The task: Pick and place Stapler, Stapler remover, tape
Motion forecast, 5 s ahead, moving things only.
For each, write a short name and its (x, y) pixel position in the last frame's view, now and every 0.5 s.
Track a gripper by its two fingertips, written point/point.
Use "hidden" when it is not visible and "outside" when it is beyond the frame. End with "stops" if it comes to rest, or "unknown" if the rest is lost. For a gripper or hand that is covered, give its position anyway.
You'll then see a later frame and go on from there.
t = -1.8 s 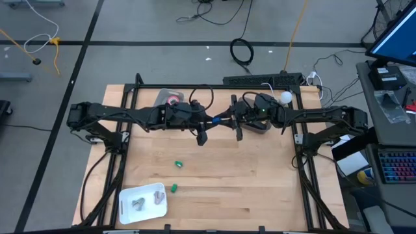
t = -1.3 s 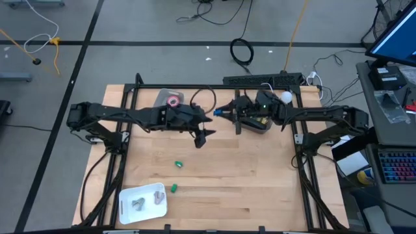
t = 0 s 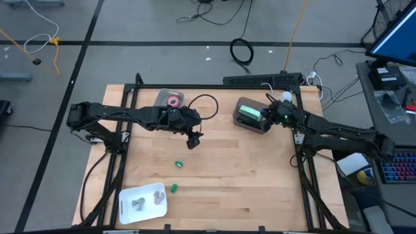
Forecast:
robot's left gripper: (199, 124)/(203, 134) (200, 124)/(204, 133) (201, 123)/(205, 133) (201, 123)/(205, 133) (201, 123)/(205, 133) (200, 124)/(205, 134) (184, 137)/(186, 148) (180, 152)/(178, 163) (177, 159)/(175, 170) (176, 158)/(174, 168) (177, 161)/(177, 165)

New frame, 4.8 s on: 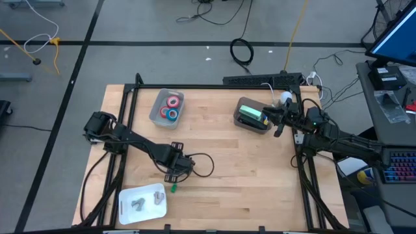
green staple remover: hidden hidden hidden (203, 136) (211, 138) (211, 131) (208, 114) (208, 110) stops
robot's left gripper: (178, 160)/(177, 167) (177, 161)/(177, 164) (182, 154)/(181, 157) (203, 137)/(204, 139) (211, 139)/(211, 141) (211, 134)/(211, 136) (207, 112)/(208, 115) (206, 106)/(208, 109) stops
robot's right gripper: (262, 111)/(263, 109) (262, 111)/(263, 109) (261, 116)/(261, 114) (252, 125)/(251, 120) (237, 132)/(236, 124) (227, 138)/(226, 130) (223, 122)/(224, 116) (213, 112)/(214, 106) (207, 111)/(209, 105) stops

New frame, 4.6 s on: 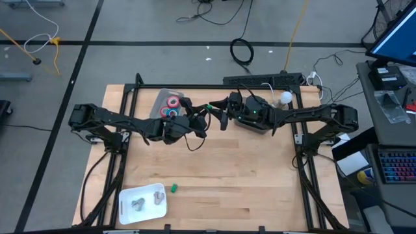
green staple remover: (209, 107) (209, 106) (208, 106) (208, 106) (208, 105) (210, 105) (235, 101) hidden hidden hidden hidden
robot's left gripper: (207, 105)/(209, 108) (208, 105)/(209, 108) (207, 105)/(209, 108) (207, 105)/(209, 108) (206, 104)/(207, 107) (198, 97)/(200, 101) (188, 98)/(191, 101) (191, 107)/(194, 109) (197, 115)/(200, 118) (200, 119)/(202, 122) (200, 119)/(202, 122)
robot's right gripper: (207, 108)/(210, 103) (207, 107)/(208, 104) (207, 106)/(208, 104) (207, 106)/(208, 104) (207, 106)/(208, 104) (209, 107)/(210, 105) (232, 101)/(233, 99) (260, 106)/(263, 105) (266, 115)/(269, 114) stops

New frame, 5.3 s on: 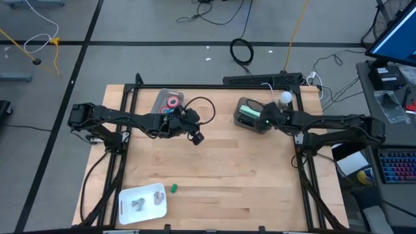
robot's left gripper: (200, 119)/(202, 122) (189, 138)/(190, 142) (181, 164)/(182, 167) (176, 172)/(178, 174) (176, 181)/(180, 184) (172, 182)/(179, 188) (169, 186)/(177, 192) (168, 186)/(175, 193) (169, 187)/(174, 192) (169, 187)/(174, 192) (173, 186)/(175, 188)
robot's right gripper: (262, 116)/(267, 114) (257, 108)/(260, 106) stops

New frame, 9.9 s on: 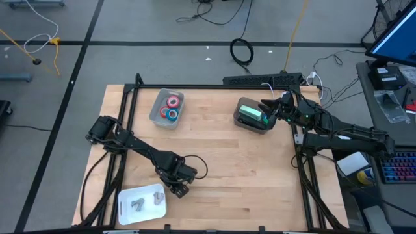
robot's left gripper: (167, 186)/(172, 192) (168, 186)/(173, 191) (170, 186)/(173, 189) (171, 186)/(173, 188) (189, 164)/(191, 165) (211, 143)/(213, 145) (215, 139)/(216, 140) stops
robot's right gripper: (258, 104)/(261, 101) (258, 105)/(261, 101) (258, 104)/(261, 101) (257, 109)/(259, 105) (248, 130)/(247, 126) (234, 140)/(232, 135) (220, 136)/(218, 128) (214, 138)/(211, 130) (214, 138)/(212, 133) stops

